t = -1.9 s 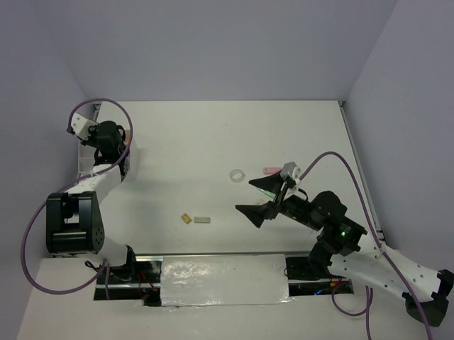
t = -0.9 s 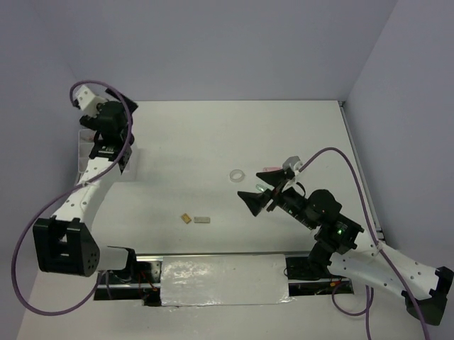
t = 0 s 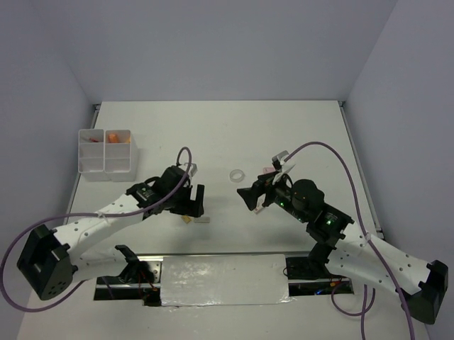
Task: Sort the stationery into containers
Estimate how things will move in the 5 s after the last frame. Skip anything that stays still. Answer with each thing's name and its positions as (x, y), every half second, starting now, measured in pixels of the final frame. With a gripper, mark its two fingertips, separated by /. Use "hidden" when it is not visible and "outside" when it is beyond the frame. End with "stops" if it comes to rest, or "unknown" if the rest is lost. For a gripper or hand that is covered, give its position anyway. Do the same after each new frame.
robot's left gripper: (180, 207)/(202, 211) (174, 219)/(197, 223) (173, 214)/(194, 218) (178, 215)/(195, 218) (181, 218)/(196, 221) (181, 217)/(191, 219) (137, 158)/(148, 154) (91, 151)/(100, 146) (87, 151)/(96, 145) (82, 156)/(100, 145) (122, 130)/(148, 123)
robot's right gripper: (238, 188)/(258, 176) (239, 190)/(257, 176) (238, 192)/(255, 177) (237, 192)/(255, 177) (237, 194)/(254, 178) (237, 194)/(254, 178) (236, 194)/(253, 179) (235, 196)/(252, 179) (235, 197)/(251, 180) (235, 197)/(251, 180) (240, 190)/(258, 175)

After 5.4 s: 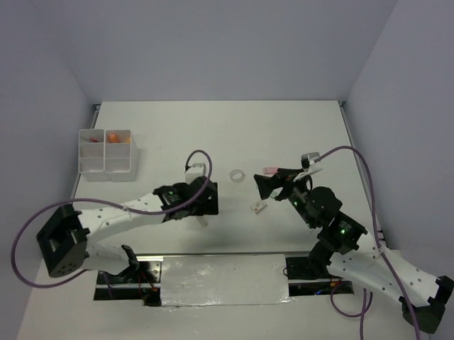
grey rectangular eraser: (201, 220) hidden hidden (178, 195) hidden hidden hidden hidden hidden hidden hidden
robot's left gripper: (191, 206)/(215, 205) (189, 225)/(211, 215) (191, 220)/(207, 212) (190, 215)/(196, 211) (95, 152)/(98, 145) (78, 151)/(80, 145) (84, 153)/(85, 147) (83, 149)/(84, 143) (83, 153)/(85, 139) (120, 127)/(138, 109) (221, 170)/(240, 181)
robot's right gripper: (255, 174)/(277, 168) (255, 174)/(278, 169) (254, 175)/(277, 170) (254, 175)/(277, 170) (253, 176)/(276, 170) (250, 178)/(273, 171) (248, 180)/(270, 172) (246, 181)/(268, 173) (245, 182)/(266, 174) (247, 180)/(270, 173) (265, 168)/(288, 168)

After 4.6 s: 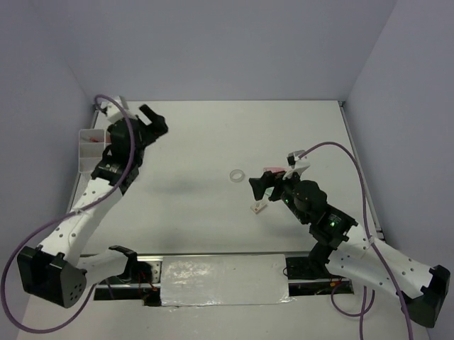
robot's left gripper: (141, 130)/(162, 118) (227, 170)/(245, 183) (237, 171)/(247, 180) (241, 179)/(242, 179) (130, 124)/(130, 124) (122, 134)/(122, 134) (116, 136)/(117, 135) (118, 141)/(118, 138) (119, 149)/(120, 142) (111, 146)/(113, 131) (116, 151)/(119, 137)
robot's right gripper: (250, 177)/(273, 173) (267, 168)/(290, 168) (270, 173)/(294, 173) (271, 172)/(295, 172) (265, 171)/(289, 170) (250, 175)/(273, 170) (247, 177)/(270, 171) stops

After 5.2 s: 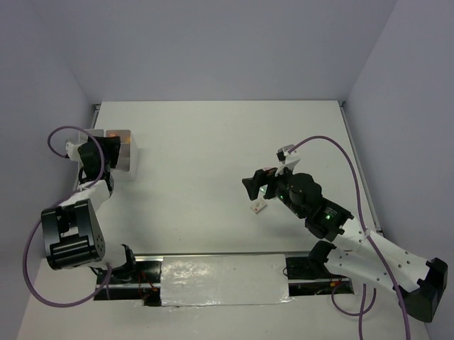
robot's left gripper: (114, 152)/(117, 137) (114, 149)/(118, 132) (114, 155)/(120, 137) (129, 150)/(144, 133) (226, 177)/(244, 189) (256, 197)/(267, 210) (256, 199)/(261, 205) (165, 149)/(173, 147) (93, 170)/(96, 161) (84, 163)/(86, 155) (84, 161)/(87, 153)
robot's right gripper: (243, 178)/(266, 171) (243, 180)/(265, 172) (242, 180)/(265, 172) (243, 179)/(266, 172) (287, 160)/(311, 165) (284, 169)/(311, 172) (286, 169)/(313, 172) (281, 165)/(307, 167) (253, 172)/(278, 168) (249, 173)/(273, 168) (247, 175)/(270, 169)

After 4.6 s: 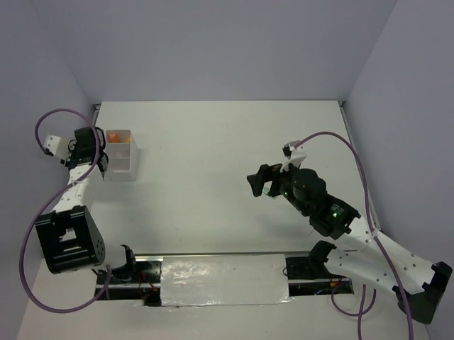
green highlighter: (267, 191) (267, 191) (267, 191) (267, 191) (267, 191) (267, 191) (264, 191) (239, 183) (215, 178) (193, 175) hidden
robot's left gripper: (84, 162)/(86, 154) (84, 162)/(86, 153) (86, 169)/(89, 160) (84, 174)/(89, 156) (104, 157)/(118, 137) (129, 165)/(153, 159) (135, 173)/(157, 169) (161, 177)/(176, 175) (176, 174)/(186, 170) (177, 173)/(186, 168) (184, 173)/(189, 170)
robot's right gripper: (248, 175)/(272, 169) (247, 175)/(270, 169) (247, 176)/(270, 169) (248, 176)/(270, 169) (247, 180)/(270, 175) (255, 198)/(276, 192) (262, 196)/(268, 195) (238, 192)/(244, 191) (194, 184)/(201, 182) (187, 183)/(194, 181) (180, 186)/(187, 183)

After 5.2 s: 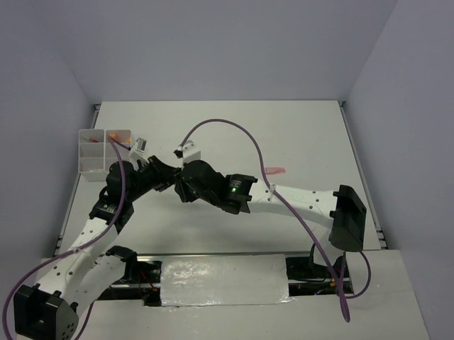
robot's left gripper: (185, 172)/(187, 171) (180, 163)/(183, 162) (125, 150)/(129, 147) (98, 151)/(101, 147) (99, 152)/(101, 148) (99, 158)/(101, 153) (98, 166)/(103, 152) (114, 131)/(131, 111) (164, 176)/(190, 176) (154, 183)/(180, 186) (155, 183)/(181, 187)
robot's right gripper: (176, 188)/(183, 184) (175, 180)/(185, 175) (220, 178)/(232, 173) (227, 184)/(238, 178) (227, 185)/(238, 179) (227, 186)/(238, 179) (226, 187)/(237, 180) (238, 173)/(260, 172) (272, 160)/(288, 176) (279, 165)/(289, 181) (281, 171)/(287, 179)

